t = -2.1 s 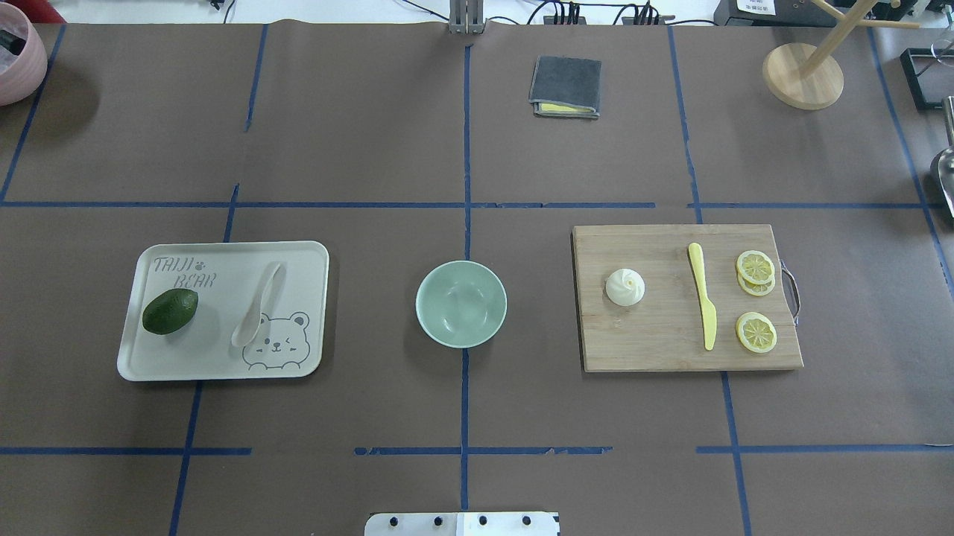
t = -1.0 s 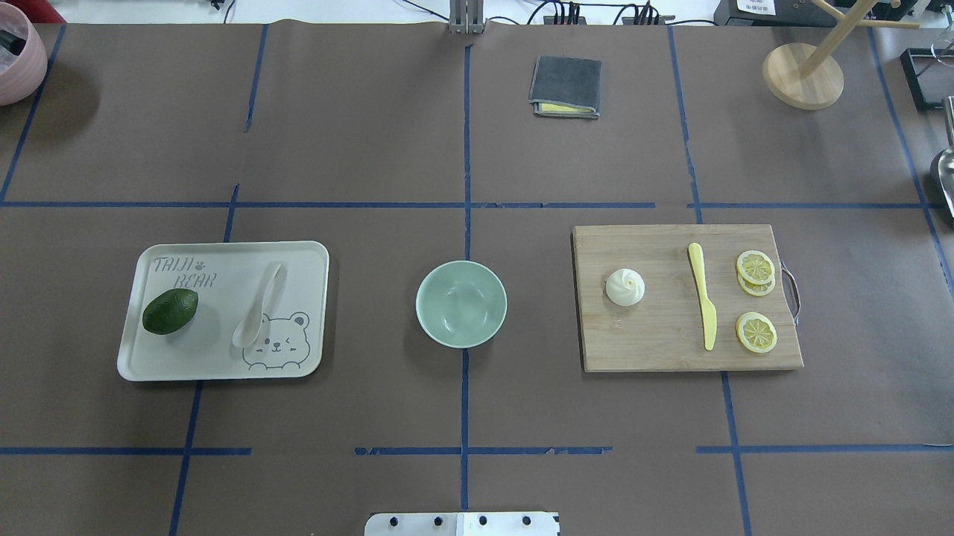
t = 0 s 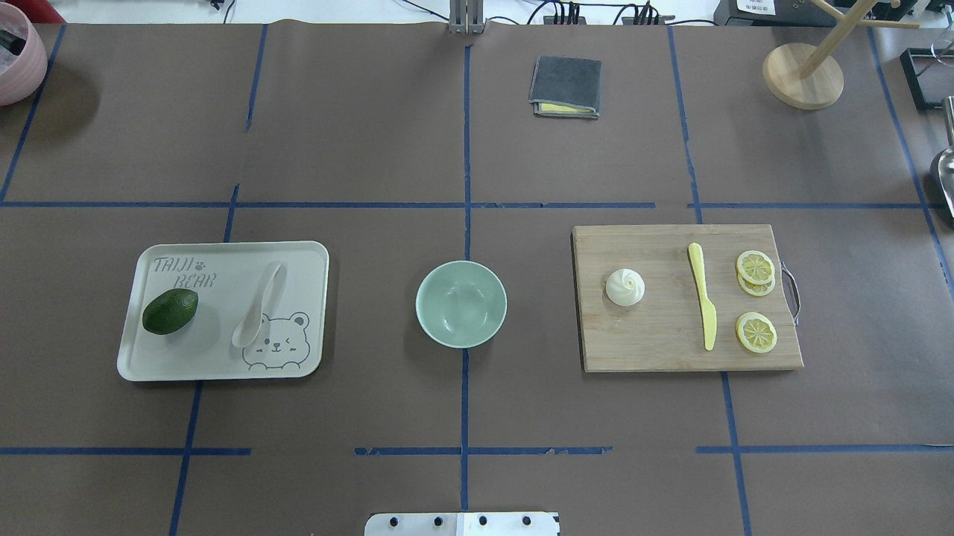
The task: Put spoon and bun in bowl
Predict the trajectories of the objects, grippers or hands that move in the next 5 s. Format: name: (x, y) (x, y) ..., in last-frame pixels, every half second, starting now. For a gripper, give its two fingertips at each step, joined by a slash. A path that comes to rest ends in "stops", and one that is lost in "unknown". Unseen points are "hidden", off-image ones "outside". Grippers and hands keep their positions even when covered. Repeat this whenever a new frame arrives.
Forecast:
white ceramic spoon: (256, 307) (256, 307) (256, 307) (256, 307) (256, 307) (258, 306) (261, 304) (265, 301) (302, 287) (395, 272) (446, 293)
robot's left gripper: outside (103, 153)/(148, 180) (193, 210)/(238, 232) (230, 251)/(273, 266) (245, 271)/(281, 282) (246, 278)/(281, 289) (256, 280)/(275, 285) (267, 276)/(270, 277) (303, 258)/(307, 259) (385, 240)/(389, 238) (431, 270)/(435, 268)

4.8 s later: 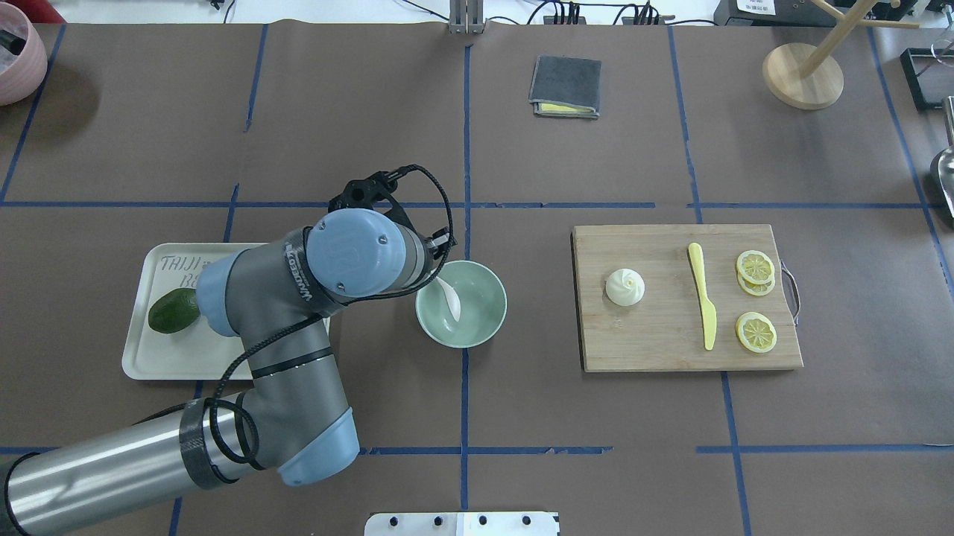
white steamed bun: (625, 287) (625, 287) (625, 287) (625, 287) (625, 287) (625, 287) (625, 287) (625, 287) (625, 287) (621, 287) (593, 281)
robot's left gripper: (421, 261)/(425, 259) (418, 277)/(444, 264) (357, 240)/(416, 238) (172, 106)/(225, 141) outside outside outside stops
robot's right gripper: outside outside outside outside (924, 142)/outside (802, 188)/(860, 172) (661, 232)/(718, 219) (603, 267)/(650, 257) (601, 282)/(641, 273) (620, 283)/(627, 281) (591, 274)/(597, 273)

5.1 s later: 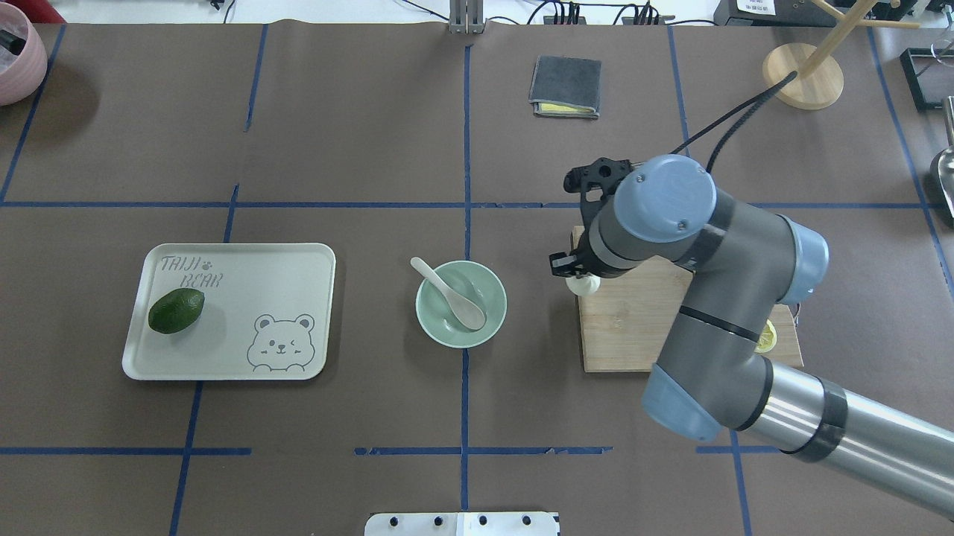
white steamed bun: (583, 278) (513, 293) (469, 303) stops
robot's right gripper: (581, 272)/(587, 271) (479, 271)/(484, 271) (468, 295)/(473, 295) (446, 288)/(494, 286) (542, 194)/(603, 184) (798, 105)/(854, 83) outside outside outside outside outside

